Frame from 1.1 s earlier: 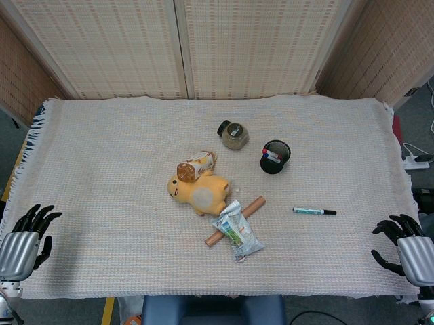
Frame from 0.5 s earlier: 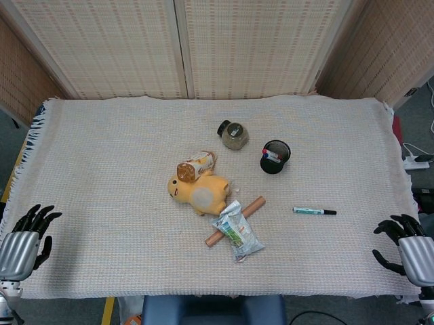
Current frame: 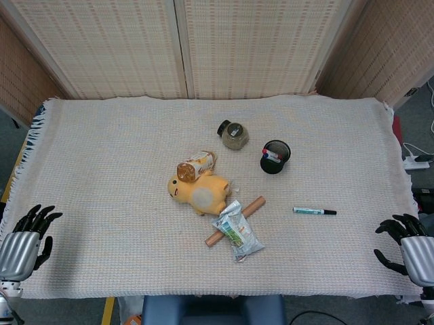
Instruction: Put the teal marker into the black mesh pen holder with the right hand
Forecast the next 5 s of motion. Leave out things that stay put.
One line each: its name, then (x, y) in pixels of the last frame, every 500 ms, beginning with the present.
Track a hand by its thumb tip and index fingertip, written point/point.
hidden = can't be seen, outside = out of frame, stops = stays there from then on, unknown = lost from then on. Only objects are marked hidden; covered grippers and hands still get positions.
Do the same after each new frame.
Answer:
teal marker: (315, 211) (315, 211) (315, 211) (315, 211) (315, 211) (315, 211) (314, 210) (311, 204) (283, 180) (280, 147) (280, 145)
right robot hand: (375, 250)/(376, 232) (366, 240)/(366, 222) (331, 220)/(328, 204) (312, 215)/(307, 200) (308, 214)/(305, 201) (301, 215)/(299, 204) (298, 213)/(297, 206) (296, 207)/(295, 198) (278, 185)/(278, 165) (277, 150)/(281, 139) (278, 144)/(280, 135)

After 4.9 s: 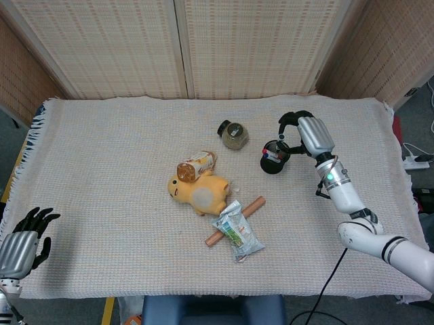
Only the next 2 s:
teal marker: (279, 144) (281, 150) (283, 153) stops
right robot hand: (277, 143)/(280, 134) (279, 148)/(282, 139) (285, 144)/(282, 136) (296, 167)/(293, 158) (352, 221)/(351, 214)

